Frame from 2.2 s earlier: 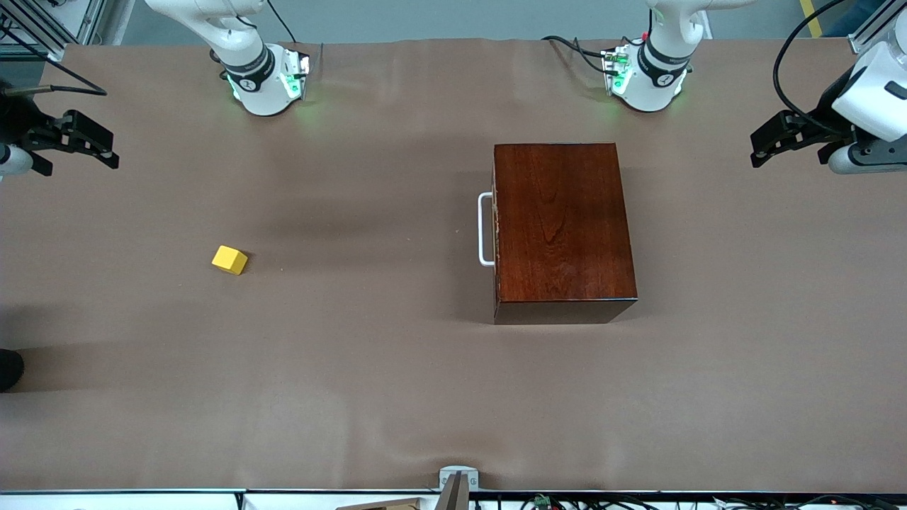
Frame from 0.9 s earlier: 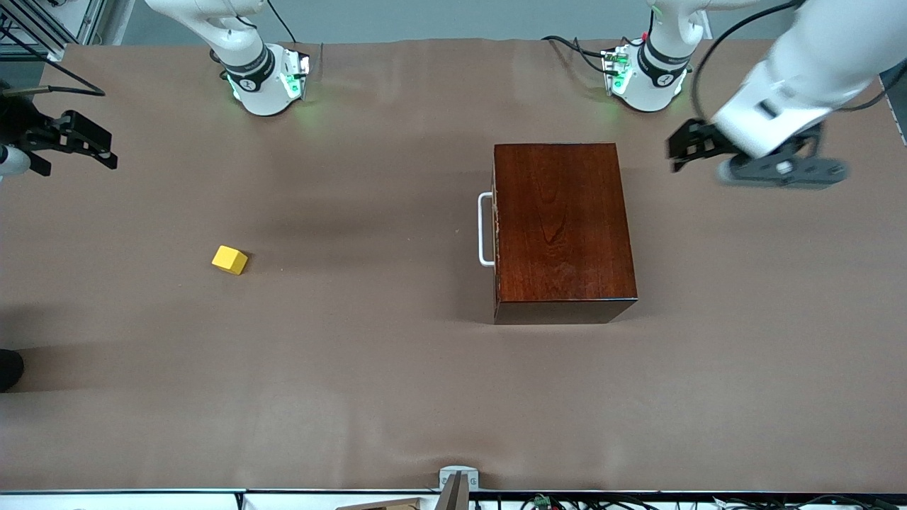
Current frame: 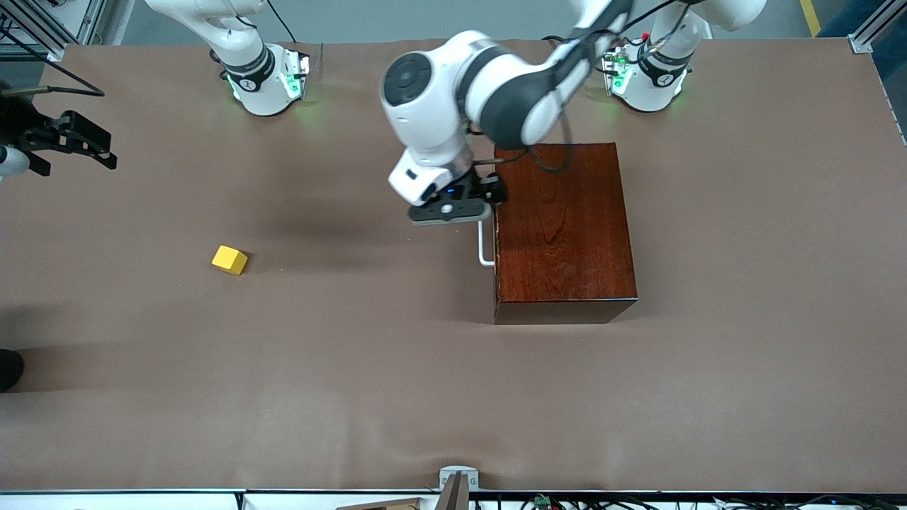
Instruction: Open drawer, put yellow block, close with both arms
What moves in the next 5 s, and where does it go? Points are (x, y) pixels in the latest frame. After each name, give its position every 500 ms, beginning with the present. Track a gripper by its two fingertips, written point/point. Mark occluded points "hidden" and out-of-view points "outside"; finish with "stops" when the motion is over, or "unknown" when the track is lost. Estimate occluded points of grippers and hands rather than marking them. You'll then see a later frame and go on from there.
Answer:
wooden drawer with white handle: (553, 231) (553, 231) (552, 231) (551, 231) (542, 231) (532, 231) (522, 231) (511, 231) (507, 231) stops
robot's left gripper: (449, 213)/(494, 209) (447, 229)/(486, 225) (450, 231)/(486, 227) (446, 232)/(482, 228) (435, 235)/(472, 230) (423, 235)/(461, 229) (414, 233)/(452, 227) (401, 230)/(439, 224) (398, 232)/(437, 224) (393, 234)/(431, 225) (383, 234)/(422, 225)
robot's right gripper: (51, 170)/(113, 164) (51, 170)/(113, 164) (52, 171)/(113, 164) (52, 171)/(113, 164) (52, 171)/(113, 164) (51, 171)/(112, 164) (51, 171)/(112, 165) (52, 172)/(112, 166) (49, 172)/(109, 167) (48, 173)/(108, 167) (57, 195)/(116, 191)

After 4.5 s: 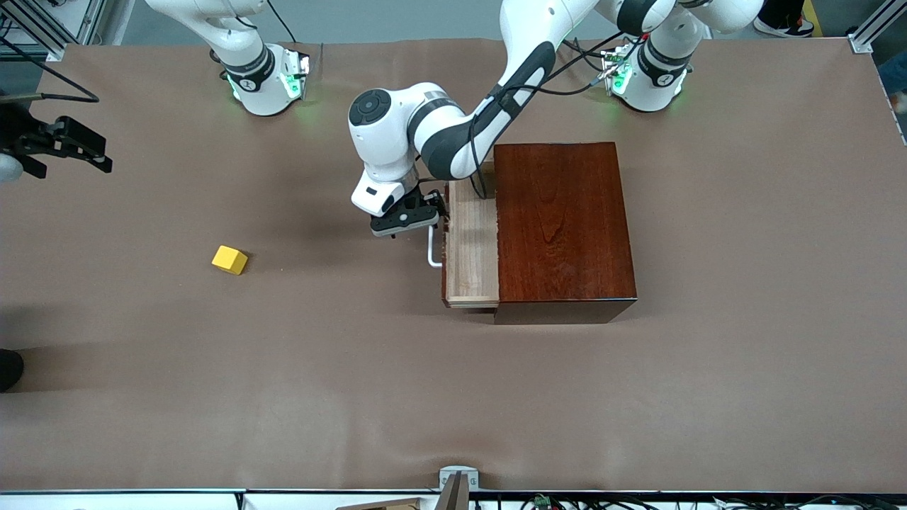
yellow block: (230, 259) (230, 259) (230, 259) (230, 259) (230, 259) (230, 259) (230, 259) (233, 256) (262, 241) (309, 220) (372, 205)
robot's left gripper: (394, 234)/(432, 225) (383, 235)/(422, 225) (400, 213)/(440, 199) (489, 212)/(540, 192) (651, 225)/(711, 207) (736, 204)/(797, 192) (743, 172)/(801, 164) (764, 167)/(825, 159) (763, 172)/(822, 166) (773, 178)/(831, 169) (773, 175)/(832, 167)
robot's right gripper: (47, 173)/(108, 167) (57, 193)/(115, 189) (66, 224)/(120, 222) (102, 255)/(150, 253) (155, 273)/(196, 275) (194, 265)/(229, 273) (205, 258)/(238, 267) (220, 257)/(239, 264) (242, 240)/(260, 250) (298, 216)/(315, 232) (370, 190)/(382, 212)

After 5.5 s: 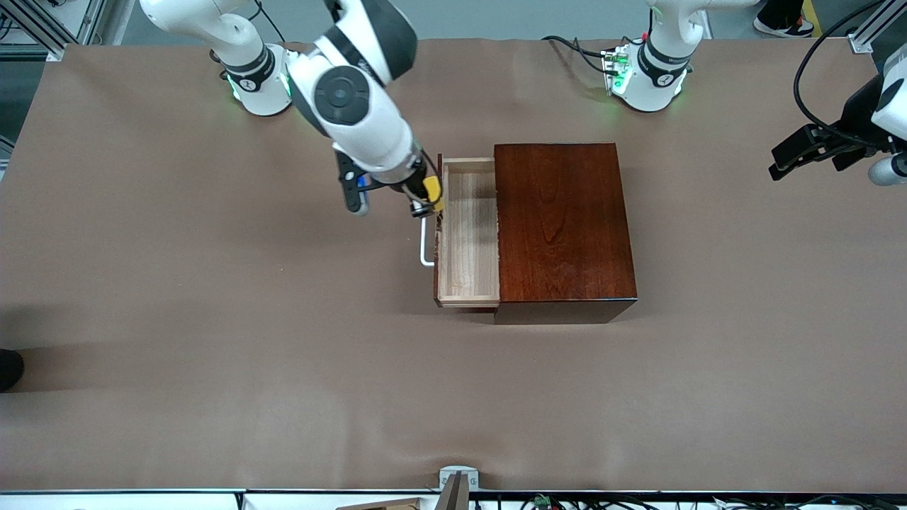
yellow block: (431, 191) (462, 193) (469, 203) (469, 209) stops
robot's left gripper: (775, 175)/(834, 166) (774, 174)/(833, 165) (773, 174)/(832, 165) (774, 174)/(832, 165) (774, 174)/(832, 165) (772, 174)/(830, 164) (682, 174)/(737, 158) (551, 191)/(599, 169) (431, 195)/(470, 169) (366, 218)/(399, 194) (378, 251)/(403, 226)
robot's right gripper: (421, 184)/(428, 208) (462, 185)/(466, 209) (461, 198)/(465, 220) (466, 199)/(470, 221) (449, 188)/(454, 229) (419, 198)/(425, 244) (293, 197)/(317, 241) (193, 191)/(230, 226) (100, 165)/(154, 173) (88, 174)/(144, 169) (64, 166)/(124, 156)

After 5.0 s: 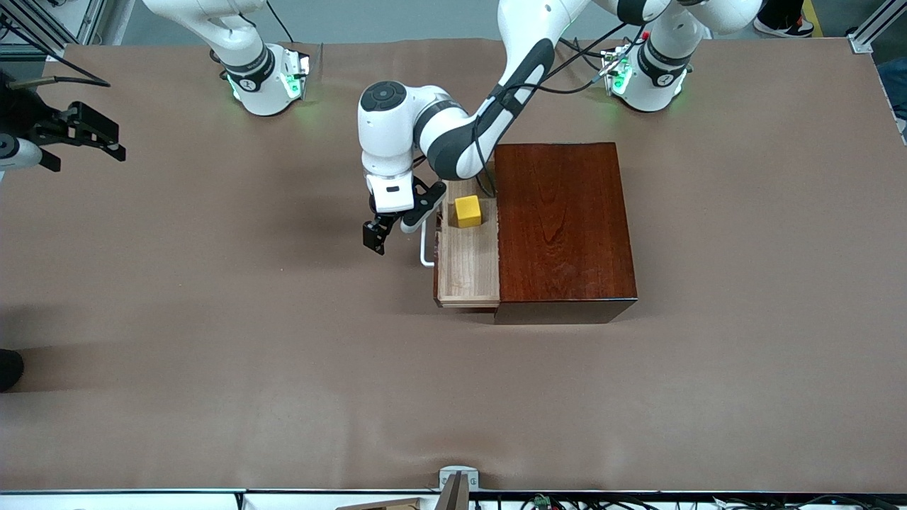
wooden drawer with white handle: (496, 231) (496, 231) (505, 231) (520, 231) (536, 231) (548, 231) stops
robot's left gripper: (379, 252)/(403, 226) (395, 255)/(415, 227) (405, 258)/(424, 228) (420, 259)/(438, 227) (441, 265)/(456, 231) (455, 269)/(468, 233) (463, 275)/(473, 239) (464, 277)/(473, 239) (473, 278)/(486, 236) (586, 262)/(618, 222) (690, 226)/(738, 201)

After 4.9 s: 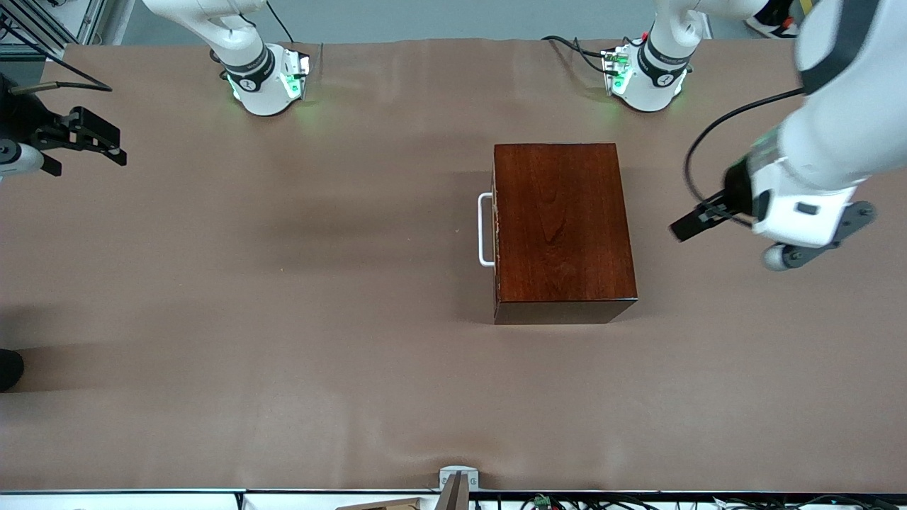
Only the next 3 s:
robot's left gripper: (675, 233)/(721, 204) (741, 199)/(797, 190) (767, 177)/(827, 179) (781, 149)/(842, 151) (771, 152)/(833, 152) stops

